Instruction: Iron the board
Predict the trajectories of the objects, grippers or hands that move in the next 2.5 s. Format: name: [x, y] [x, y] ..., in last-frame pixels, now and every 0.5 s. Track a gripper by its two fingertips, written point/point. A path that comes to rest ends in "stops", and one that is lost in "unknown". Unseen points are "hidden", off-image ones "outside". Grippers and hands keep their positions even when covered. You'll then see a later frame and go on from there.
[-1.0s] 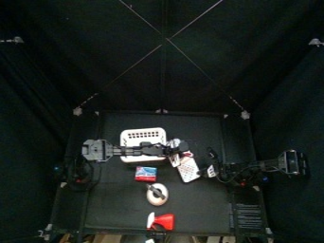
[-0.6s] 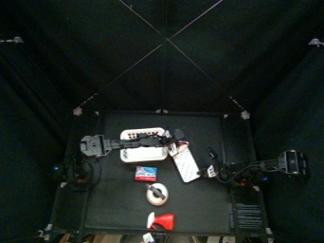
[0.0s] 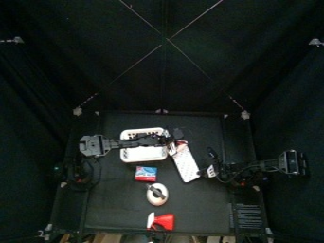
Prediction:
small red and white iron: [179, 145] [182, 153] [187, 161] [188, 164] stops
left gripper: [179, 146]/[179, 142] [182, 154]/[183, 150] [186, 162]/[187, 158] [187, 165]/[188, 161] stops

